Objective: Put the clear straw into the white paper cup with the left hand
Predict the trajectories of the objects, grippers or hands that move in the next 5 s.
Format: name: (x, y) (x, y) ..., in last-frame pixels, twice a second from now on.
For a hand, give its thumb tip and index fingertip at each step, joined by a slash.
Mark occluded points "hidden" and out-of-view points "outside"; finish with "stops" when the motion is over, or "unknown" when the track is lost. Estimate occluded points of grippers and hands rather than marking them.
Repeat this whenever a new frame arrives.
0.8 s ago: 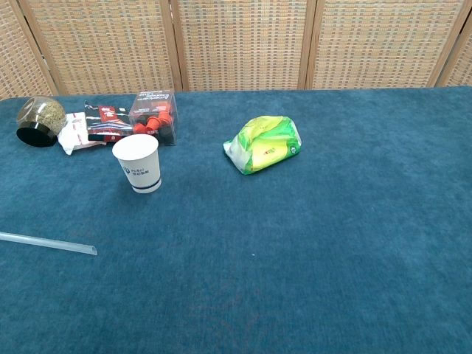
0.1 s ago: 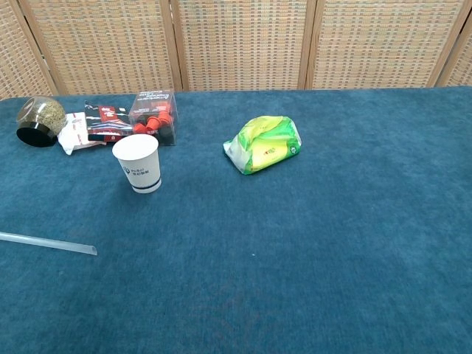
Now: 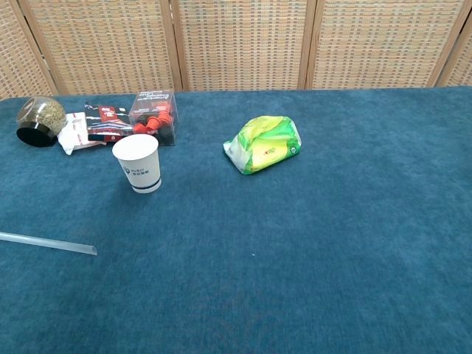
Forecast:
clear plastic straw: (40, 242) (40, 242) (40, 242) (40, 242) (38, 241) (29, 226) (43, 126) (71, 81) (101, 101) (118, 123) (124, 135)
left robot hand: outside (0, 224)/(0, 207) (0, 234)/(9, 218) (1, 243)/(16, 228) (3, 241)/(14, 228) (1, 221)/(4, 212) (5, 103)/(10, 94) (33, 47)/(42, 39) (73, 64)/(81, 58) (94, 86)/(102, 80) (102, 99)/(110, 93)

